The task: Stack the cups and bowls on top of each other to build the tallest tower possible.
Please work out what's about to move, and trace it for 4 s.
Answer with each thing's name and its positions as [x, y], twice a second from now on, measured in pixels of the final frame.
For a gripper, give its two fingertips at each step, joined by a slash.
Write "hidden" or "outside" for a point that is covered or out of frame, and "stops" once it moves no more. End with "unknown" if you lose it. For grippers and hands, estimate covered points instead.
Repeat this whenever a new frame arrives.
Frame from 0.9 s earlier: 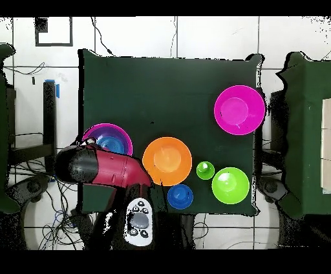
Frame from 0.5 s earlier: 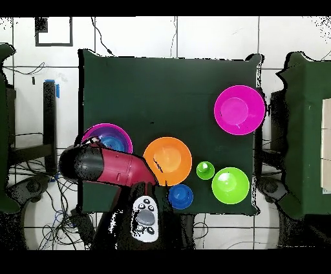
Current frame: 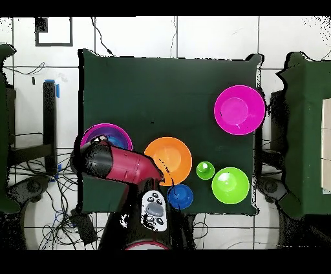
gripper: [109, 146]/[109, 146] [108, 147]/[108, 147] [107, 152]/[107, 152] [102, 148]/[108, 157] [102, 146]/[108, 155] [104, 146]/[110, 155] [114, 150]/[120, 160] [129, 145]/[136, 155] [154, 140]/[160, 150]

